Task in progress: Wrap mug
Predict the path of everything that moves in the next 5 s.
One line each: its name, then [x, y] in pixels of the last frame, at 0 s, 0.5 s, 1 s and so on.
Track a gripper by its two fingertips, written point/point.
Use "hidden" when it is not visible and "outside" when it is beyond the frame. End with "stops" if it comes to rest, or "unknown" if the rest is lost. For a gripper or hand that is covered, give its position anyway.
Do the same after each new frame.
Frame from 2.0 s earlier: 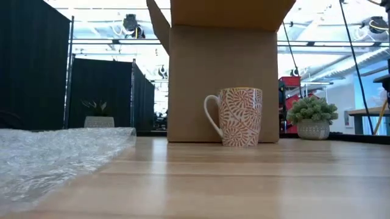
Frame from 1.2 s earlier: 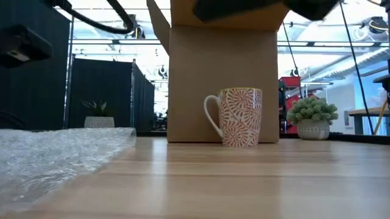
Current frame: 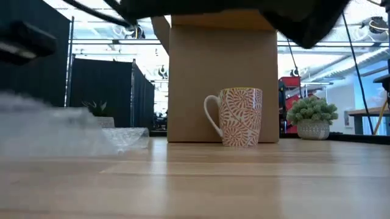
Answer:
clear bubble wrap sheet: [52, 130] [61, 132] [72, 137] [86, 131] [118, 133] [157, 134] [167, 134] [183, 131] [213, 100] [171, 139] [173, 144]
left gripper: outside [1, 122]/[7, 120] [16, 120]/[22, 119] [34, 106]/[41, 104] [31, 54]/[37, 52] [33, 39]/[42, 36] [64, 25]/[72, 23] [108, 25]/[113, 24] [110, 30]/[116, 29] [110, 33]/[116, 32] [111, 40]/[118, 39]
right gripper: [125, 19]/[119, 5] [101, 66]/[69, 46] [105, 109]/[94, 97] [141, 162]/[138, 154] [253, 182]/[244, 174] outside [344, 83]/[342, 29] [251, 80]/[243, 68] outside outside outside

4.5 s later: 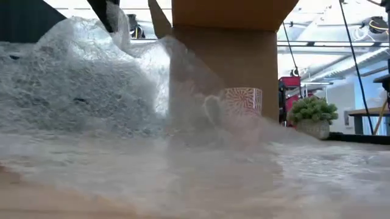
clear bubble wrap sheet: [171, 139] [173, 144] [204, 163] [210, 167] [210, 167] [215, 167] [201, 173] [195, 176] stops
red and white patterned mug: [238, 117] [238, 117] [238, 117] [238, 117] [238, 117] [238, 117] [238, 117] [238, 117] [238, 117] [239, 113] [234, 97]
left gripper: [110, 33]/[116, 32] [111, 40]/[118, 39] [111, 18]/[121, 21] [88, 60]/[101, 65] [63, 112]/[84, 115] [81, 149]/[101, 148] [55, 162]/[71, 162] outside outside outside outside
right gripper: outside outside outside outside outside outside outside outside [247, 82]/[253, 78] [234, 111]/[238, 108] [230, 106]/[235, 103]

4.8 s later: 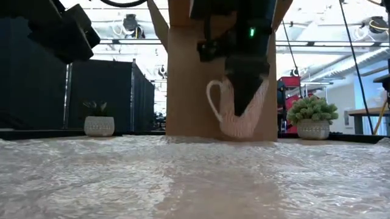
clear bubble wrap sheet: [195, 176] [195, 176] [195, 176] [195, 176] [195, 176] [195, 176] [195, 176] [201, 172] [225, 155] [238, 131] [234, 127]
red and white patterned mug: [240, 106] [224, 83] [212, 74] [207, 85] [202, 97] [200, 102] stops
right gripper: [238, 116]/[241, 112] [220, 91]/[226, 88] [209, 76]/[216, 74] outside outside outside outside outside [350, 42]/[355, 39] outside [169, 16]/[175, 13]

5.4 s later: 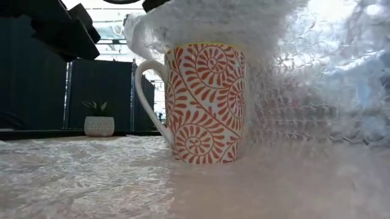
clear bubble wrap sheet: [233, 127] [232, 127] [232, 127] [229, 128] [224, 132] [219, 135] [207, 142] [199, 145] [195, 143] [191, 140] [187, 136]
red and white patterned mug: [200, 102] [200, 102] [200, 102] [198, 102] [194, 102] [190, 102] [187, 102] stops
right gripper: [149, 17]/[158, 18] [166, 9]/[178, 12] outside outside outside [192, 43]/[201, 40] [188, 48]/[197, 46] outside outside outside [204, 24]/[213, 24]

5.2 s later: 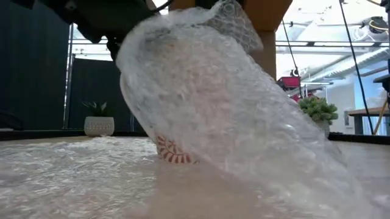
clear bubble wrap sheet: [186, 135] [186, 135] [164, 128] [135, 120] [133, 116] [142, 120] [152, 125] [158, 127] [171, 129] [171, 126] [169, 127]
red and white patterned mug: [186, 102] [186, 102] [185, 102] [185, 102] [185, 102] [185, 102] [185, 102] [185, 102] [183, 101] [175, 99] [184, 100]
left gripper: [168, 52]/[174, 46] [168, 52]/[174, 46] [166, 52]/[172, 46] [164, 50]/[171, 44] [172, 32]/[180, 27] [175, 35]/[183, 30] [177, 44]/[184, 40] [177, 44]/[184, 40] [176, 46]/[183, 41] [159, 42]/[168, 37] [127, 44]/[142, 39]
right gripper: [204, 24]/[213, 24] [198, 34]/[208, 34] [193, 44]/[202, 44] [197, 50]/[206, 50] [198, 52]/[207, 52] [197, 45]/[207, 45] [195, 37]/[206, 37] [192, 21]/[207, 21] [184, 47]/[205, 47] [173, 61]/[190, 61] [183, 67]/[194, 67]

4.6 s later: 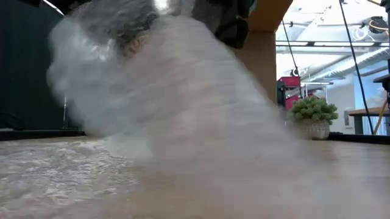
clear bubble wrap sheet: [171, 125] [168, 127] [170, 128] [172, 128] [172, 128] [172, 128] [175, 128] [173, 128] [165, 125] [161, 105] [163, 107]
red and white patterned mug: [174, 99] [186, 100] [189, 100] stops
left gripper: [155, 41]/[165, 37] [120, 45]/[137, 39] [64, 71]/[85, 76] [10, 120]/[19, 120] outside outside outside outside [3, 76]/[15, 73] outside [161, 27]/[169, 24]
right gripper: [171, 64]/[186, 64] [186, 67]/[196, 67] [189, 68]/[198, 68] [189, 68]/[198, 68] [189, 68]/[198, 68] [189, 68]/[198, 68] [189, 68]/[198, 68] [189, 68]/[198, 68] [189, 68]/[198, 68] [189, 68]/[198, 68] [200, 43]/[211, 43]

